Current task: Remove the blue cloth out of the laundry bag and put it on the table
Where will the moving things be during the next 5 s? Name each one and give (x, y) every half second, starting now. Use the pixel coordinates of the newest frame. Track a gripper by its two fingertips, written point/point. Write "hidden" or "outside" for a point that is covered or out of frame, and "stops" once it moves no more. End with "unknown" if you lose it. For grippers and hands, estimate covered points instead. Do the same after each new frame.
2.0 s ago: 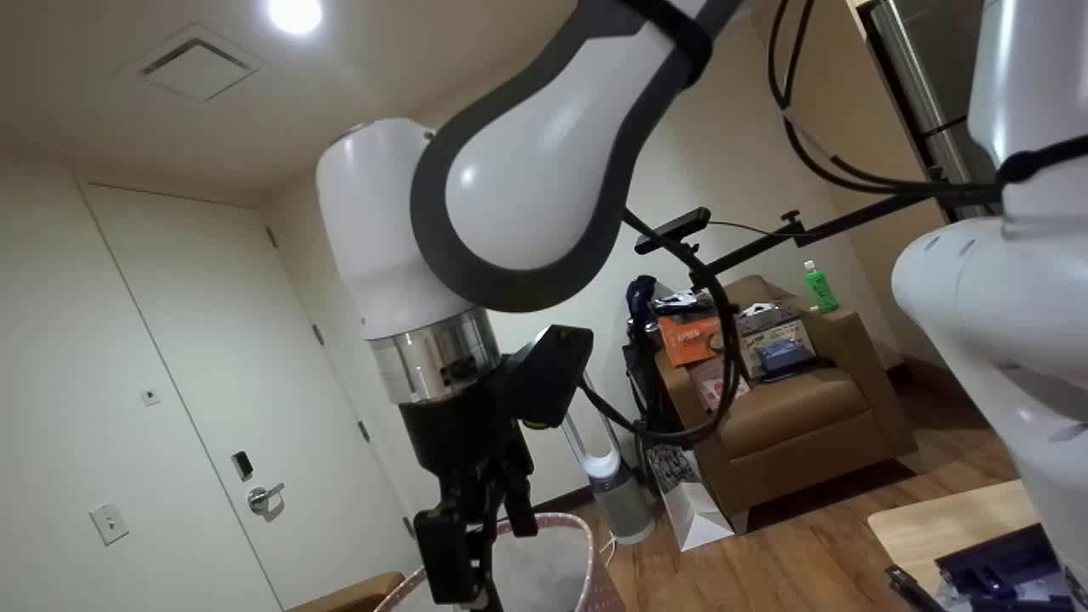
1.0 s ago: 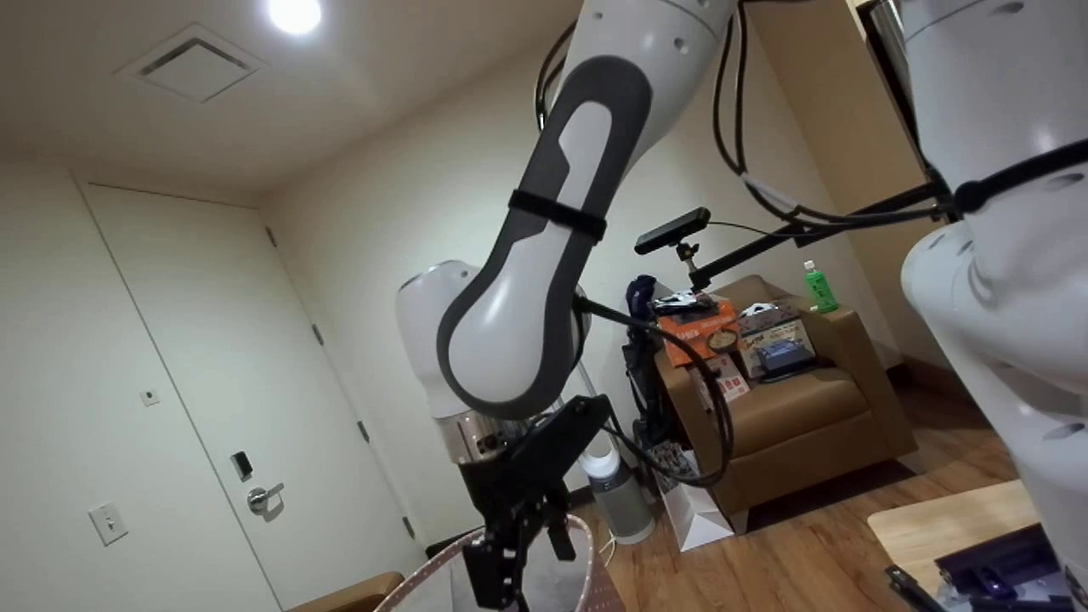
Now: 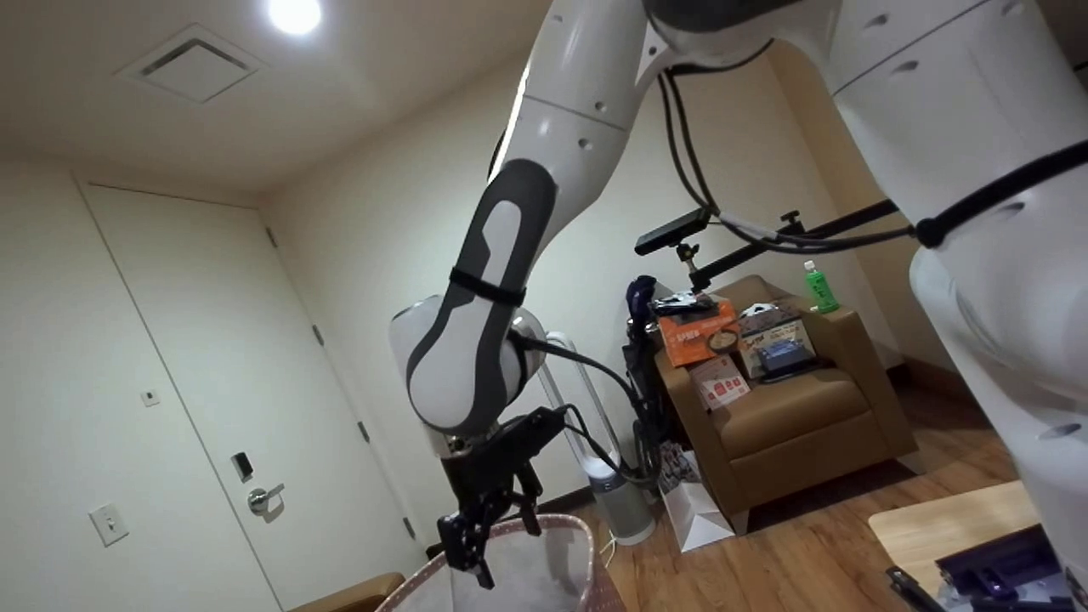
dark blue cloth: hidden hidden hidden hidden hidden hidden hidden hidden hidden (477, 585) (431, 524)
gripper: (534, 534)/(491, 581) (531, 545)/(488, 594) outside outside outside outside outside outside outside (438, 567)/(434, 572) (361, 464)/(357, 470)

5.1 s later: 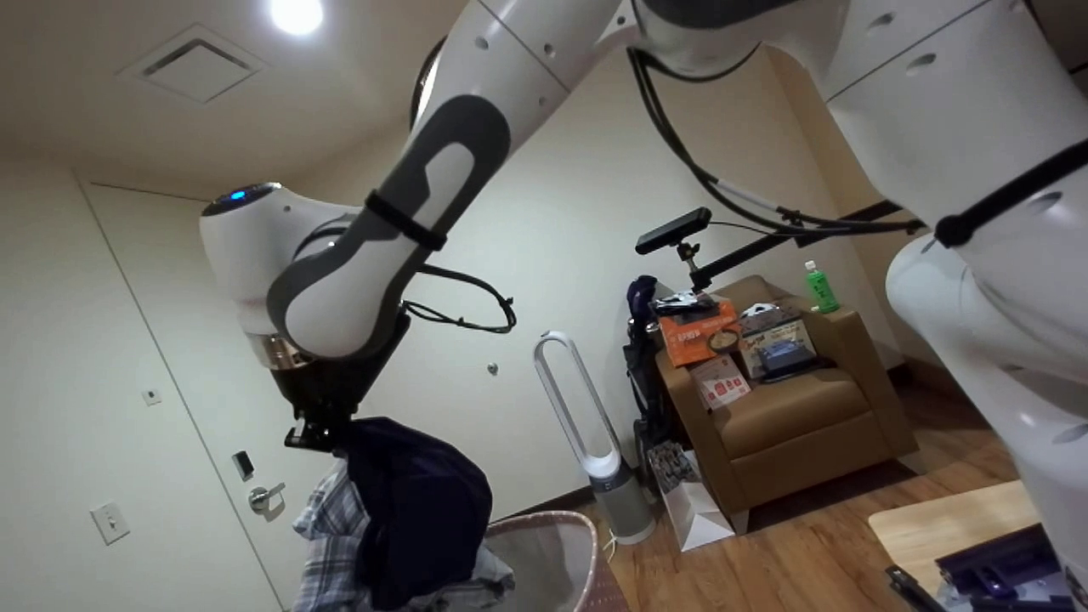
dark blue cloth: (418, 508) (396, 493) (278, 487) (161, 553) hidden hidden hidden hidden hidden hidden hidden
grey plaid cloth: (372, 563) (340, 554) (191, 542) (17, 570) hidden hidden hidden hidden hidden hidden hidden
gripper: (348, 449)/(344, 454) (342, 446)/(338, 452) (186, 369)/(180, 376) outside outside outside outside outside outside outside outside

